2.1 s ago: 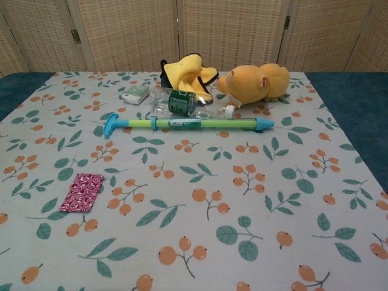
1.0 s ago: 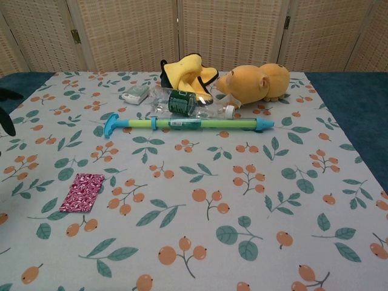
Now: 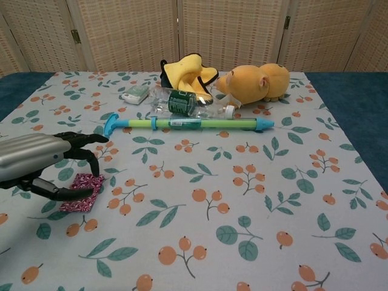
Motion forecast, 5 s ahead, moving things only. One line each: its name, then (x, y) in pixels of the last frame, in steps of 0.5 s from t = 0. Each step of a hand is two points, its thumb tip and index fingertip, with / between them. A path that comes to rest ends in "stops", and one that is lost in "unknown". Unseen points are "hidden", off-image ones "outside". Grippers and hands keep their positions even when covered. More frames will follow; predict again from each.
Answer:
red patterned playing card: (82, 192) (82, 192) (70, 193) (41, 194) (38, 195) (38, 195) (36, 194) (34, 194) (32, 195) stops
red patterned playing card: (82, 192) (82, 192) (78, 193) (61, 193) (60, 193) (58, 194) (55, 194) (52, 193) stops
left robot hand: (92, 192)/(97, 176) (92, 205)/(93, 190) (76, 205)/(79, 192) (58, 202)/(60, 190) (76, 200)/(76, 187) (81, 204)/(81, 191) (70, 203)/(70, 192) (55, 201)/(55, 190) (41, 200)/(41, 191) (30, 199)/(30, 190) (45, 197)/(45, 186)

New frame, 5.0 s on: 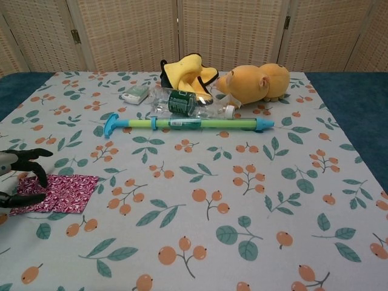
red patterned playing card: (30, 195) (27, 195) (8, 196) (2, 197) stops
red patterned playing card: (50, 193) (46, 194) (35, 196) stops
red patterned playing card: (76, 194) (76, 194) (76, 194) (76, 194) (76, 194) (76, 194) (76, 194) (76, 194) (75, 193) (50, 186) (9, 180)
left robot hand: (45, 197)/(45, 186) (48, 202)/(48, 193) (27, 205)/(28, 195) (9, 207)/(10, 195) (6, 203)/(22, 175) (31, 204)/(63, 163) (57, 212)/(90, 169) (58, 216)/(89, 172) (56, 214)/(86, 173) (33, 204)/(56, 167) (0, 195)/(18, 159)

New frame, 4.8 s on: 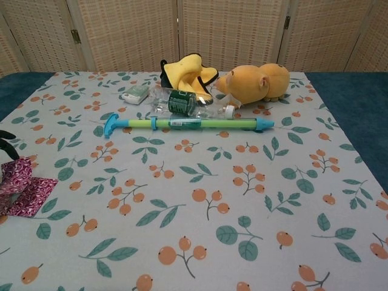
red patterned playing card: (15, 177) (1, 186) (1, 192) stops
left robot hand: (0, 195)/(18, 159) outside outside outside outside (1, 213)/(12, 165) (6, 218)/(34, 170) (11, 221)/(49, 174) (15, 218)/(49, 175) (16, 215)/(46, 176) (9, 214)/(36, 175)

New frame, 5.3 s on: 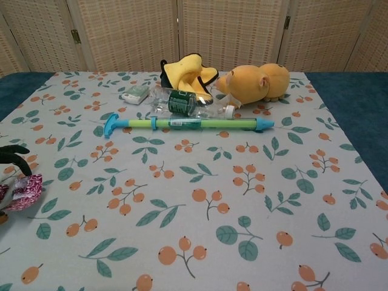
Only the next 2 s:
red patterned playing card: (25, 193) (3, 186) hidden (1, 189) (1, 193)
left robot hand: (5, 213)/(30, 175) (0, 206)/(3, 171) outside outside outside

